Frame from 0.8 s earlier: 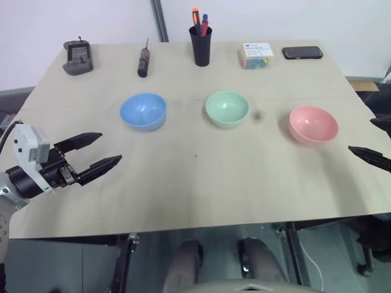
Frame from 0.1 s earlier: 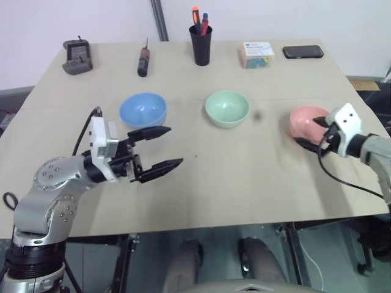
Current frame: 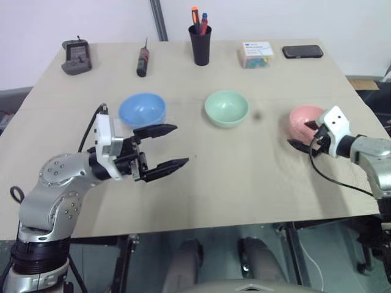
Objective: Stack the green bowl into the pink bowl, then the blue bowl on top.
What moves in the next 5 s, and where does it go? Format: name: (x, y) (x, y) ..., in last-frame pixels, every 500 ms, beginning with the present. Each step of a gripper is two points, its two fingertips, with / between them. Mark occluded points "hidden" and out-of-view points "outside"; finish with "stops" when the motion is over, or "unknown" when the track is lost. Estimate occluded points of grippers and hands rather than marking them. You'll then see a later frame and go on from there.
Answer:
pink bowl: (312, 125) (274, 138) (241, 147) (238, 145) (236, 145) (228, 144) (222, 142) (219, 142) (223, 143) (224, 145) (221, 145)
green bowl: (227, 109) (227, 109) (227, 109) (227, 109) (222, 108) (222, 107) (234, 86) (227, 114) (225, 138) (226, 140) (223, 141)
blue bowl: (143, 112) (143, 112) (143, 112) (143, 112) (137, 113) (135, 114) (135, 114) (138, 113) (141, 112) (142, 111) (136, 109)
left gripper: (178, 127)/(189, 159) (172, 130)/(185, 160) (168, 131)/(181, 161) (165, 134)/(179, 161) (163, 133)/(178, 160) (154, 137)/(172, 164) (149, 138)/(169, 164) (149, 134)/(169, 160) (134, 128)/(158, 150) (128, 114)/(152, 138) (135, 109)/(151, 128)
right gripper: (304, 123)/(287, 140) (268, 145)/(257, 156) (235, 161)/(229, 168) (233, 154)/(227, 181) (242, 115)/(241, 141) (238, 109)/(239, 122) (239, 104)/(242, 111) (237, 122)/(241, 134) (249, 115)/(246, 142) (260, 93)/(248, 128) (260, 85)/(246, 122)

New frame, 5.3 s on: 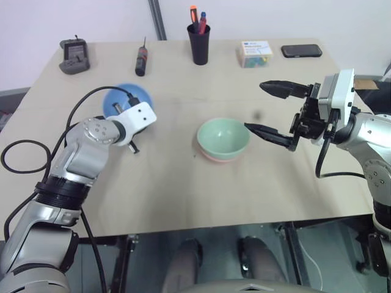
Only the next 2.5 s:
blue bowl: (128, 106) (137, 106) (143, 102) (211, 94) (219, 126) (224, 129)
left gripper: (138, 116)/(149, 125) (147, 119)/(154, 125) (152, 121)/(158, 125) (211, 118)/(215, 124) (210, 87)/(220, 115) (155, 138)/(171, 162)
right gripper: (259, 85)/(244, 124) (262, 84)/(246, 122) (265, 84)/(248, 122) (291, 92)/(269, 125) (299, 106)/(274, 134) (305, 129)/(287, 154)

